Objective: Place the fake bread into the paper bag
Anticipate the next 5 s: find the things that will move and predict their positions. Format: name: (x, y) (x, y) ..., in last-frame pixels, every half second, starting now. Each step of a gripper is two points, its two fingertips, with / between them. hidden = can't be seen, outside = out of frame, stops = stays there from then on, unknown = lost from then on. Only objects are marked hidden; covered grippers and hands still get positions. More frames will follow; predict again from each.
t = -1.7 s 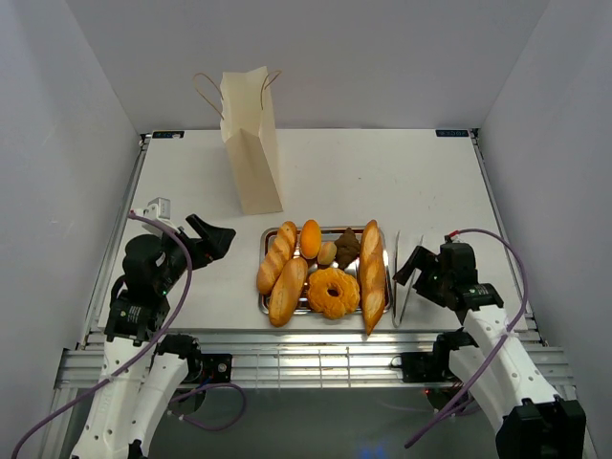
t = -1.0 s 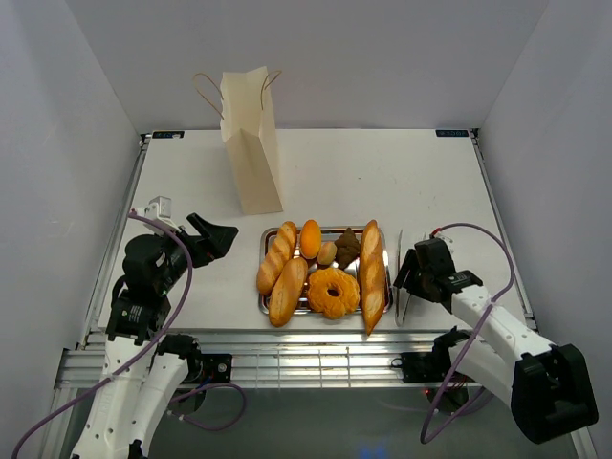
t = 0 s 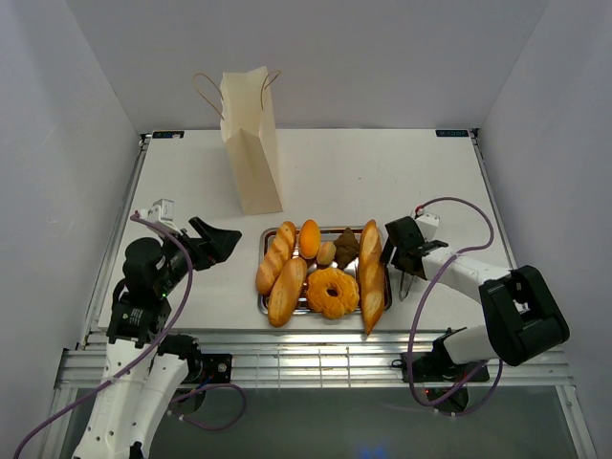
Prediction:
metal tongs: (407, 257) (405, 259) (402, 253) (385, 236) (373, 240) (363, 248) (365, 256) (371, 255) (386, 261) (403, 271) (405, 273)
robot's left gripper: (217, 238)/(239, 232) (218, 239)/(239, 233) (219, 241)/(240, 235) (217, 235)/(238, 230) (216, 232)/(238, 227) (207, 211)/(232, 205) (198, 167)/(228, 159) (200, 131)/(228, 123) (207, 119)/(227, 113) (215, 115)/(215, 115) (216, 129)/(216, 129)
robot's right gripper: (392, 258)/(418, 268) (395, 257)/(416, 265) (405, 267)/(408, 268) (382, 243)/(384, 243) (367, 248)/(371, 248) (358, 253)/(365, 254) (361, 261)/(365, 262) (367, 258)/(372, 258) (383, 272)/(389, 273) (398, 275)/(406, 276) (399, 277)/(409, 279)

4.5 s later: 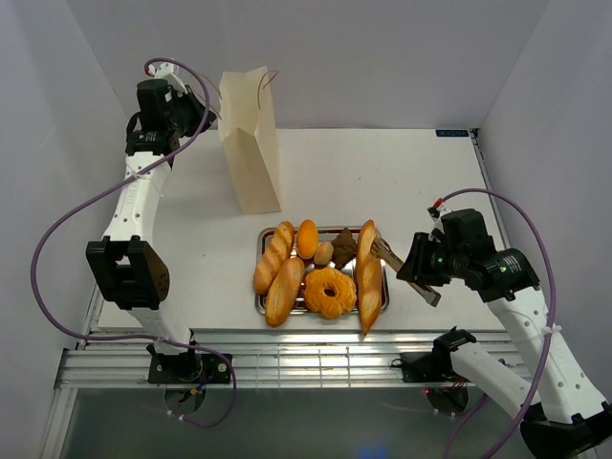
paper bag with handles: (251, 145) (251, 145) (251, 145) (252, 145) (249, 153) (220, 200) (210, 227) (220, 225) (227, 227) stops
metal tongs: (404, 272) (405, 274) (405, 274) (405, 274) (408, 277) (406, 279) (404, 281) (404, 283) stops
robot's left gripper: (215, 115)/(215, 115) (215, 128)/(215, 128) (203, 113)/(223, 106) (208, 100)/(221, 95) (217, 108)/(217, 108) (203, 121)/(203, 121) (207, 145)/(207, 145) (219, 169)/(219, 169) (208, 200)/(208, 200) stops
robot's right gripper: (398, 276)/(407, 277) (399, 277)/(409, 279) (398, 279)/(408, 281) (397, 279)/(407, 281) (402, 280)/(413, 282) (400, 283)/(411, 285) (398, 287)/(410, 289) (396, 288)/(409, 290) stops

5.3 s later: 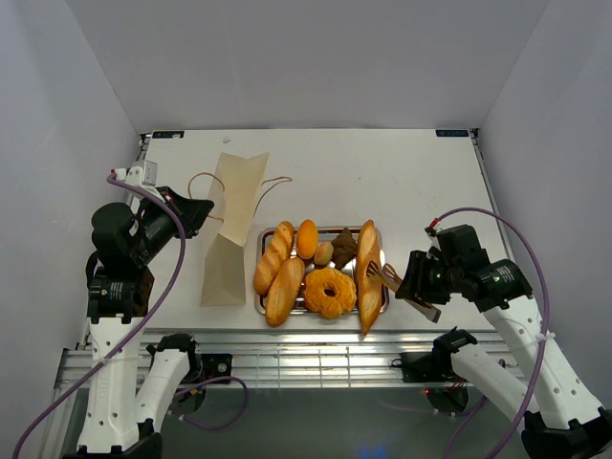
metal tongs: (404, 291) (401, 297) (398, 303) (395, 306) (394, 303) (394, 291) (400, 287) (406, 286) (407, 288) (405, 297) (417, 301)
long pointed baguette: (368, 276) (368, 276) (368, 276) (368, 276) (366, 273) (363, 265) (368, 266) (379, 272) stops
robot's right gripper: (397, 295)/(410, 298) (396, 302)/(410, 305) (391, 307)/(404, 311) (389, 312)/(396, 315) (388, 303)/(394, 306) (390, 293)/(394, 295) (393, 284)/(397, 285) (402, 288)/(405, 290) (400, 291)/(407, 294) (398, 300)/(407, 304) (413, 307)/(421, 312)

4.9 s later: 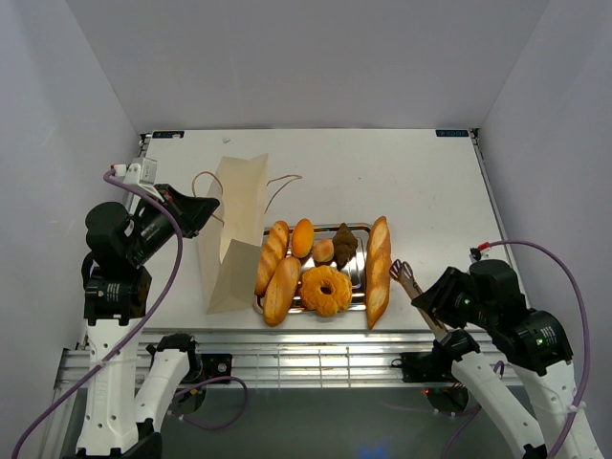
metal tongs: (419, 299) (411, 309) (397, 323) (381, 341) (380, 342) (380, 342) (392, 337) (407, 276) (410, 252) (412, 234) (413, 225)
robot's right gripper: (413, 302)/(422, 307) (405, 312)/(417, 320) (401, 315)/(412, 323) (389, 313)/(412, 324) (386, 325)/(395, 329) (381, 325)/(390, 329) (387, 321)/(387, 321) (398, 268)/(398, 268) (419, 217)/(419, 217) (407, 208)/(412, 208) (396, 217)/(426, 221)

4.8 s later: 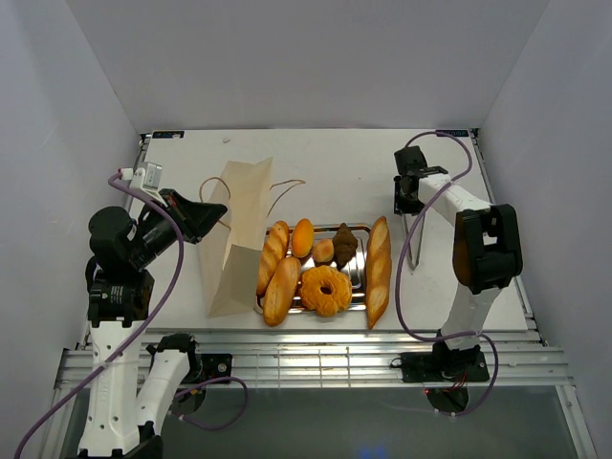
metal tongs: (413, 224) (413, 226) (412, 226) (412, 227) (410, 232) (406, 246) (399, 242) (398, 246) (396, 238) (393, 258) (393, 291)
robot's right gripper: (403, 214)/(412, 215) (397, 226)/(425, 233) (391, 231)/(419, 239) (399, 236)/(428, 245) (401, 239)/(414, 243) (405, 250)/(408, 252) (386, 249)/(407, 262) (403, 257)/(405, 259) (399, 256)/(402, 258) (391, 275)/(395, 276) (395, 304)/(403, 306)

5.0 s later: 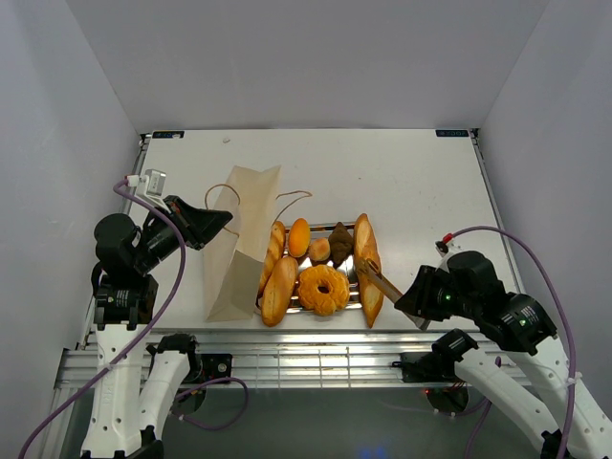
metal tongs: (393, 294) (401, 291) (406, 291) (403, 290) (398, 290) (395, 297) (391, 308) (374, 343) stops
robot's right gripper: (396, 305)/(404, 306) (404, 303)/(414, 305) (408, 300)/(421, 303) (404, 301)/(415, 304) (399, 300)/(410, 304) (400, 301)/(411, 304) (405, 299)/(416, 303) (399, 306)/(408, 309) (387, 320)/(401, 323) (383, 330)/(394, 332) (378, 330)/(386, 332)

